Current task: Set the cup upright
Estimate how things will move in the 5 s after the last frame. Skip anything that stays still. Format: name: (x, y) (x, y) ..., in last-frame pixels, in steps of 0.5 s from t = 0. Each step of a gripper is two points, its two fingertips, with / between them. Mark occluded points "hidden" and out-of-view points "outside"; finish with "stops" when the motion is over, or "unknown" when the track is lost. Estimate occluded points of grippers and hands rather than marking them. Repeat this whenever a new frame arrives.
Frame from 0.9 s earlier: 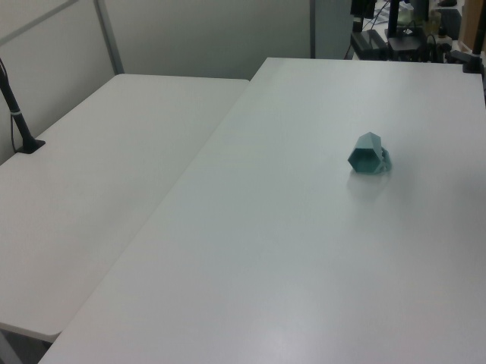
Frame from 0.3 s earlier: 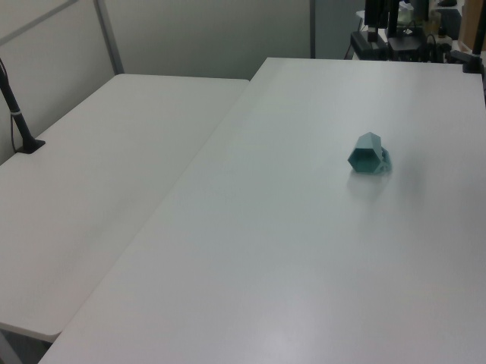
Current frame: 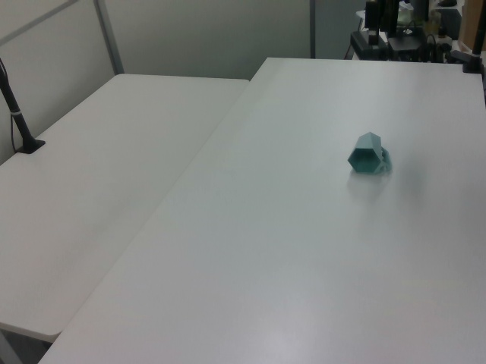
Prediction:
gripper: (392, 28)/(381, 40) (384, 37)/(372, 58) (378, 77)/(370, 112) (369, 121)/(362, 159) (360, 134)/(357, 170) (362, 132)/(358, 167) (368, 130)/(364, 163) (370, 131)/(366, 157) (374, 134)/(372, 157) (370, 138)/(369, 143) (369, 137)/(368, 142)

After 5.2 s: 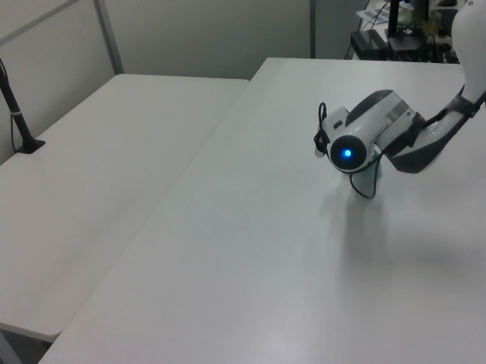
teal hexagonal cup: (363, 152) (352, 135) (351, 115) (354, 117) (354, 130) (351, 136) (350, 138) (351, 141) stops
gripper: (366, 135)/(365, 139) (359, 122)/(357, 125) (364, 104)/(362, 106) (366, 108)/(364, 109) (368, 125)/(366, 127) (364, 132)/(362, 133) (363, 132)/(361, 133) (364, 134)/(361, 136) (367, 130)/(357, 136) (367, 88)/(347, 100) (363, 30)/(344, 39)

